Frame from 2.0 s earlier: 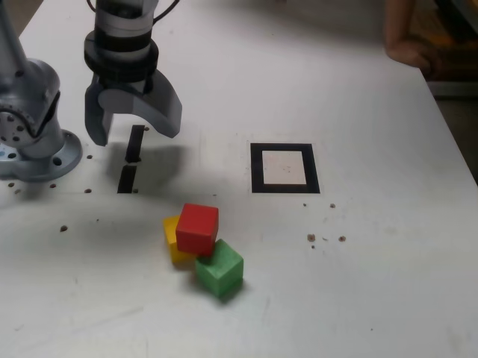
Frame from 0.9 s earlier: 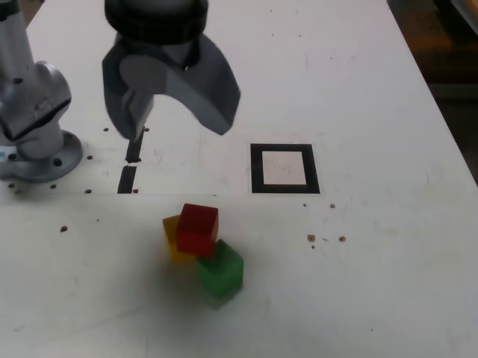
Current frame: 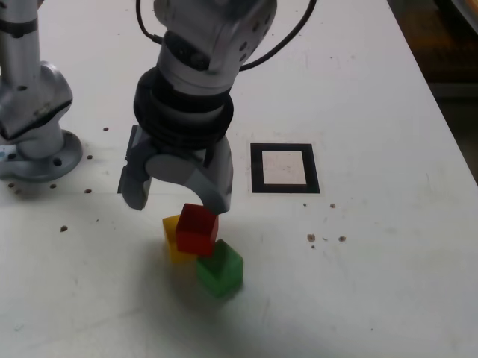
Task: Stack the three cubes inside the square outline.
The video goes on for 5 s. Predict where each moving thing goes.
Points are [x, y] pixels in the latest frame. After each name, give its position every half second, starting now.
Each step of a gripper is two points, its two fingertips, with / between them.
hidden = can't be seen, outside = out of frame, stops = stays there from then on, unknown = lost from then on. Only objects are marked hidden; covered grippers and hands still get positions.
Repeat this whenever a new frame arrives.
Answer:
red cube: [197, 230] [165, 236] [149, 265] [149, 265] [149, 265] [153, 266] [171, 268] [183, 258] [183, 258] [183, 258] [187, 262]
yellow cube: [183, 238] [137, 232] [114, 225] [114, 225] [114, 225] [114, 225] hidden [114, 225] stops
green cube: [220, 268] [193, 273] [192, 274] [192, 274] [192, 274] [194, 275] [206, 282] stops
gripper: [206, 210]/[150, 195] [194, 210]/[155, 200] [224, 219]/[165, 206] [199, 219]/[123, 224] [146, 236]/[71, 253] [139, 299]/[58, 312] [171, 264]/[95, 286] [199, 207]/[134, 235] [193, 211]/[129, 239] [207, 230]/[147, 258] [208, 240]/[159, 265]

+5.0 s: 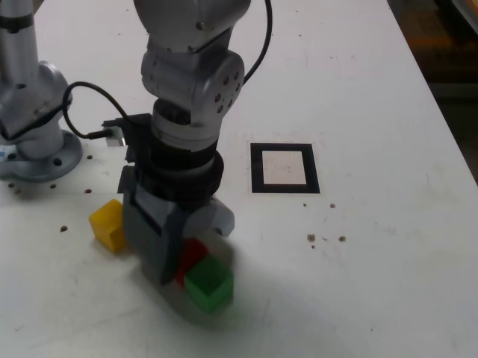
red cube: [187, 262] [194, 257] [217, 206] [228, 139] [246, 139] [267, 157] [279, 150] [282, 155] stops
gripper: [208, 240]/[159, 265] [193, 259]/[170, 270] [197, 233]/[176, 243] [227, 143]/[206, 146] [252, 147]/[230, 143] [275, 165]/[254, 160] [284, 157]/[265, 155] [287, 163]/[268, 159] [321, 167]/[266, 158] [298, 140]/[233, 126] [172, 162]/[101, 130]

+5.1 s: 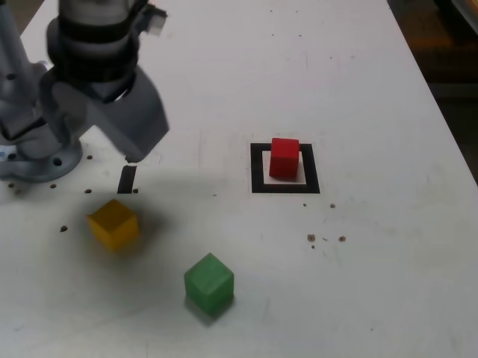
yellow cube: [114, 225] [114, 225] [116, 226] hidden hidden [220, 93] [238, 103] [268, 119] [279, 127] [284, 135] [286, 136]
gripper: [151, 172]/[85, 134] [127, 241]/[77, 190] [124, 252]/[81, 207] [109, 227]/[90, 208] [108, 213]/[93, 200] [168, 125]/[148, 118] [268, 116]/[248, 114] [277, 137]/[260, 133] [279, 141]/[262, 138] [283, 149]/[266, 145] [294, 152]/[269, 147]

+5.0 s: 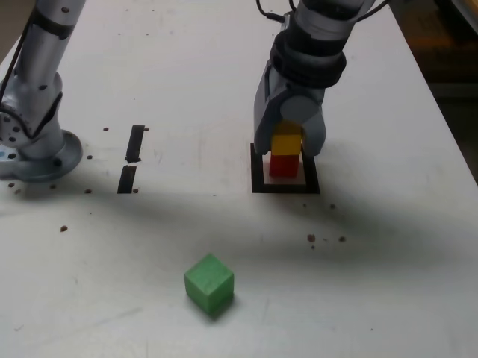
green cube: [209, 283] [209, 283] [209, 283] [209, 283] [209, 283] [209, 283] hidden hidden hidden hidden [239, 133]
gripper: [294, 152]/[269, 147] [326, 157]/[263, 142] [313, 158]/[250, 140] [284, 141]/[211, 115] [228, 247]/[155, 190] [227, 287]/[166, 225] [231, 332]/[173, 269] [236, 330]/[187, 277] [219, 304]/[195, 278] [210, 274]/[206, 270] [232, 143]/[231, 143]

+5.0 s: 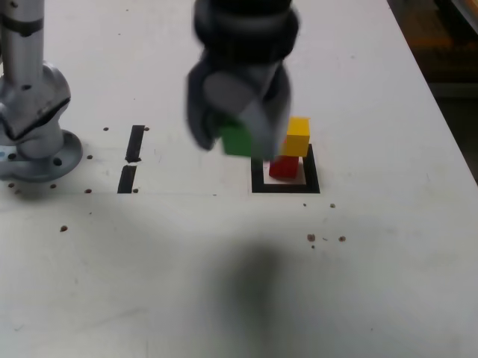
green cube: [239, 133] [271, 114] [284, 107] [288, 107] [290, 112] stops
gripper: [232, 143]/[231, 143] [255, 116]/[254, 116] [274, 115]/[271, 115] [277, 113]/[272, 112] [287, 123]/[272, 120] [306, 129]/[272, 121] [332, 137]/[267, 121] [315, 104]/[244, 91] [230, 89]/[155, 79] [191, 154]/[123, 141] [168, 164]/[101, 151]

